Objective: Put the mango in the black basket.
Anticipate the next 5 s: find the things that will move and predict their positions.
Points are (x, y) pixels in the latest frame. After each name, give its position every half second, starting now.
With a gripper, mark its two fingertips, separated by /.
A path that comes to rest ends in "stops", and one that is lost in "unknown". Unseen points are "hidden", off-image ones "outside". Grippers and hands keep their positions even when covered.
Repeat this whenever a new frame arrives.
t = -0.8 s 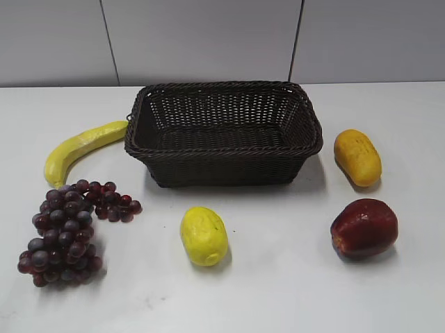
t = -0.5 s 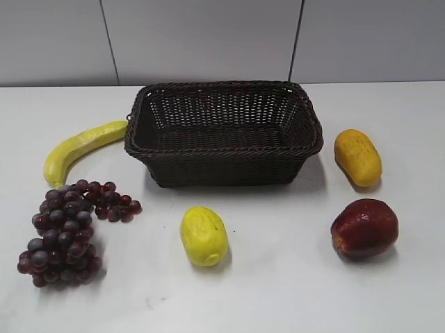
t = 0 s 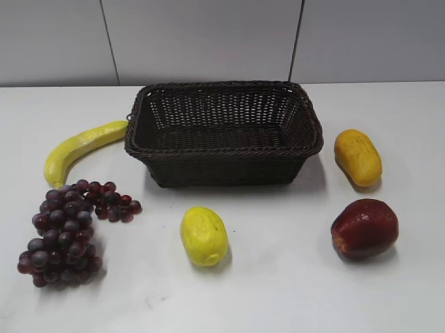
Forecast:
orange-yellow mango: (358, 157) (358, 157) (358, 157) (358, 157) (360, 159) (362, 154) (345, 105) (278, 73) (247, 135) (239, 134) (239, 134)
robot's right gripper: outside outside (440, 92)/outside (369, 122)/(408, 120) (342, 151)/(376, 146) (338, 160)/(367, 153) (339, 106)/(369, 100) (250, 74)/(279, 63) (230, 140)/(254, 128) (242, 108)/(271, 92) (378, 4)/outside

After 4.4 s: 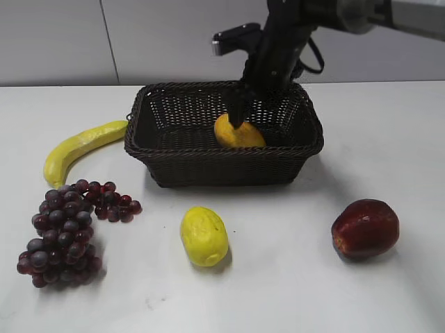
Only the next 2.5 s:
robot's right gripper: (238, 121)/(266, 106) outside outside outside outside outside

